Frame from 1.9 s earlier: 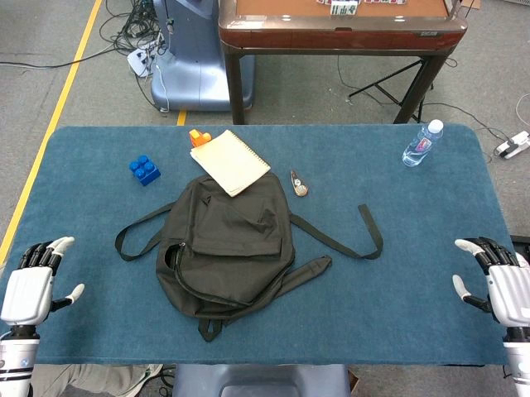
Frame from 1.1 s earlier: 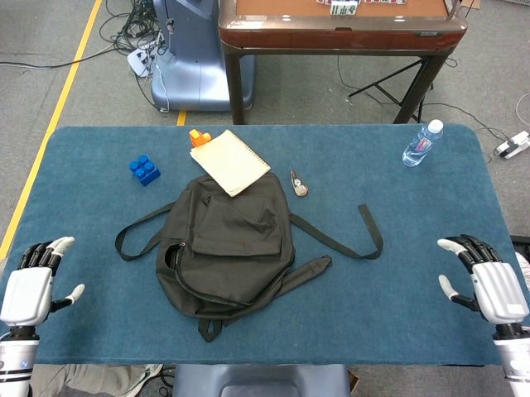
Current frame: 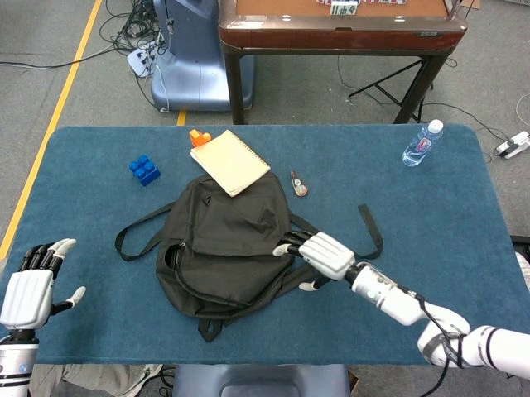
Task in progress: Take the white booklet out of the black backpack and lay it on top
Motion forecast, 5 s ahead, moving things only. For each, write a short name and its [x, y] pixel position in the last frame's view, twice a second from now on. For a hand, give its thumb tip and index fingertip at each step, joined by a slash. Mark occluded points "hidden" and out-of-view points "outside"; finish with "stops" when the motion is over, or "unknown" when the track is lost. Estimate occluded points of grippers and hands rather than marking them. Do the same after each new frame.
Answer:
left robot hand: [84, 288]/[75, 241] [83, 289]/[74, 241] [81, 289]/[72, 242] [80, 287]/[71, 240] [99, 275]/[95, 229] [164, 278]/[175, 246] [193, 281]/[209, 254] [212, 284]/[231, 259] [215, 287]/[236, 258] [219, 288]/[240, 257] [223, 281]/[239, 252]
right robot hand: [301, 286]/[275, 253] [275, 288]/[244, 255] [255, 288]/[227, 260] [246, 276]/[236, 263] [243, 239]/[238, 222] [250, 216]/[248, 198] [252, 217]/[251, 198] [254, 219]/[253, 200] [257, 221]/[256, 201] [259, 222]/[258, 202] [261, 222]/[260, 202]

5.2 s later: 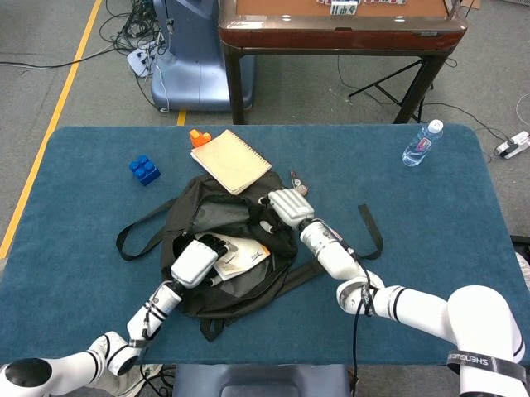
white booklet: [229, 246] [231, 240] [231, 239] [220, 234] [182, 210] [154, 188] [161, 195] [180, 224] [183, 239] stops
left robot hand: [224, 276]/[237, 249] [225, 260]/[233, 249] [221, 255]/[227, 246] [202, 241]/[207, 232] [161, 221]/[162, 198] [138, 212]/[138, 176] [152, 213]/[154, 186] [188, 241]/[193, 220] [192, 262]/[195, 219] [135, 250]/[131, 205] [88, 266]/[82, 224]
right robot hand: [262, 222]/[260, 202] [263, 217]/[263, 197] [267, 213]/[266, 192] [271, 217]/[271, 194] [272, 235]/[269, 216] [275, 256]/[258, 229] [293, 257]/[266, 215] [326, 240]/[303, 193] [359, 232]/[344, 183] [395, 234]/[387, 190] [432, 256]/[428, 223]

